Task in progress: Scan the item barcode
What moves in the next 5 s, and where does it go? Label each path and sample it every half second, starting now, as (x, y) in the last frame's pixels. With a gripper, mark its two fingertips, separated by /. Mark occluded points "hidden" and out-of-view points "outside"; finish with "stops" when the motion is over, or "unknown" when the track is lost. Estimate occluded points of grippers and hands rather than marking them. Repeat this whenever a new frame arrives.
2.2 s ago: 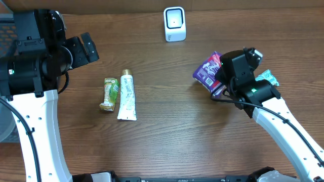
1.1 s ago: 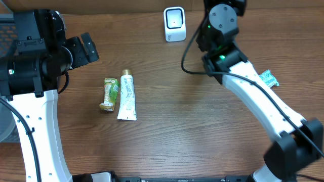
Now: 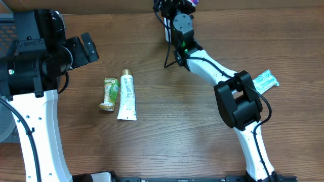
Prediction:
purple packet: (189, 1) (186, 2) (184, 3) (180, 6) (176, 15) (185, 21) (195, 48) (234, 61) (252, 83) (254, 88) (254, 88)
robot's right gripper: outside outside outside (175, 0)/(176, 0) (178, 9)/(178, 9) (182, 15)/(182, 14) (198, 39)/(198, 39) (252, 53)/(253, 54) (265, 73)/(282, 89) (209, 43)/(227, 51) (146, 76)/(160, 76)

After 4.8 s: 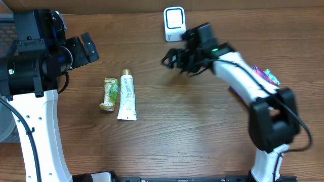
white tube with gold cap: (127, 96) (127, 96) (127, 96) (135, 93) (160, 75) (168, 57) hidden hidden (190, 12) (186, 9) (188, 14)
robot's right gripper: (162, 63)/(178, 65) (131, 85)/(144, 83) (124, 93)/(133, 91) (133, 93)/(133, 93) (161, 69)/(161, 69) (171, 54)/(171, 54) (202, 24)/(202, 24) outside (189, 16)/(189, 16) (184, 11)/(184, 11) (187, 17)/(187, 16)

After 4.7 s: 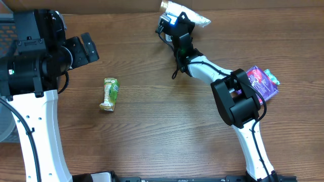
purple packet: (254, 88) (254, 88) (254, 88) (254, 88) (254, 88) (260, 94) (268, 101) (270, 103) stops
white tube with gold cap: (185, 13) (190, 15) (192, 24) (208, 29) (229, 63) (242, 75) (254, 80) (257, 81) stops
green snack pouch: (110, 95) (110, 95) (110, 95) (110, 95) (110, 95) (110, 95) (110, 95) (110, 95) (110, 95) (112, 90) (116, 82)
teal sachet: (261, 84) (261, 84) (261, 84) hidden hidden hidden hidden hidden (273, 87) stops
robot's right gripper: (184, 15)/(184, 15) (189, 16)/(189, 16) (191, 23)/(191, 23) (207, 27)/(207, 27) (228, 69)/(228, 69) (250, 71)/(256, 80) (209, 46)/(229, 56) (132, 78)/(151, 78) (103, 97)/(122, 87) (105, 107)/(119, 94) (130, 94)/(142, 85)

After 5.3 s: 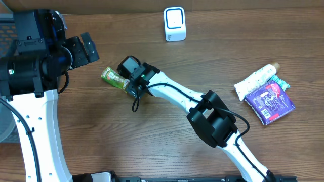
green snack pouch: (117, 80) (115, 79) (115, 79) (120, 82) (130, 89) (160, 91) (167, 91) (168, 89) (172, 87) (181, 85) (181, 84)
robot's right gripper: (134, 88)/(144, 71) (125, 99)/(131, 79) (117, 88)/(129, 71) (122, 81)/(124, 79) (134, 90)/(134, 90) (171, 92)/(182, 88) (154, 91)/(166, 77) (152, 98)/(158, 84) (162, 93)/(169, 79) (178, 92)/(187, 78) (180, 89)/(185, 86)

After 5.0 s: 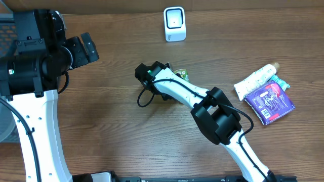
green snack pouch: (181, 84) (178, 84) (163, 91) (163, 91) (161, 93) (161, 90) (161, 90) (161, 89) (190, 49) (201, 42) (198, 37)
robot's right gripper: (180, 89)/(185, 86) (172, 87)/(173, 87) (158, 93)/(175, 92) (158, 93)/(176, 85) (158, 106)/(173, 97) (159, 102)/(173, 94) (160, 97)/(166, 95) (161, 96)/(163, 95) (187, 57)/(188, 59) (198, 48)/(198, 50) (199, 41)/(199, 44)

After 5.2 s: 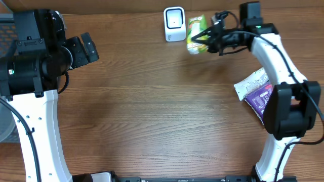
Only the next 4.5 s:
green snack pouch: (197, 35) (185, 26) (180, 13) (176, 18) hidden hidden hidden (236, 67) stops
robot's right gripper: (191, 42)/(192, 44) (177, 30)/(180, 30) (180, 32)/(183, 31) (176, 31)/(179, 30) (177, 35)/(179, 35) (208, 43)/(212, 43) (245, 69)/(248, 71) (244, 74)/(253, 81) (257, 65)/(277, 80) (289, 101)/(315, 120)

